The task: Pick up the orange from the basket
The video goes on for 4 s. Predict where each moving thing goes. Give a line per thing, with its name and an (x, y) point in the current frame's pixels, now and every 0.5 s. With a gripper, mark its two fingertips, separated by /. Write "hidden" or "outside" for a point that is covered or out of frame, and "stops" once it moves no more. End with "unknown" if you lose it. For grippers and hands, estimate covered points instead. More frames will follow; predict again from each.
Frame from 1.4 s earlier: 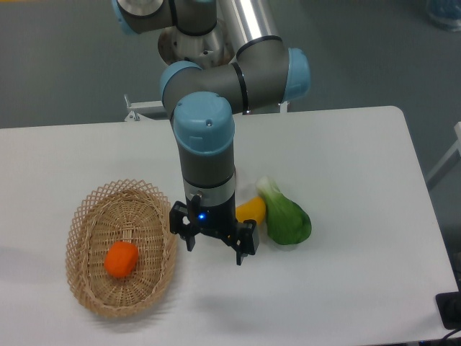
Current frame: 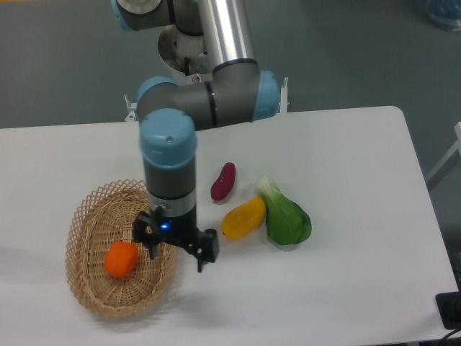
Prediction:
orange fruit: (121, 259) (121, 259) (121, 259) (121, 259) (121, 259) (121, 259) (120, 261) (151, 257) (207, 250)
gripper: (202, 269)/(158, 257) (155, 258)/(116, 243) (142, 257)/(105, 242) (138, 264)/(101, 249) (134, 265)/(100, 251) (131, 263)/(108, 255) (129, 263)/(109, 255) (150, 264)/(127, 257) (234, 248)/(210, 239)

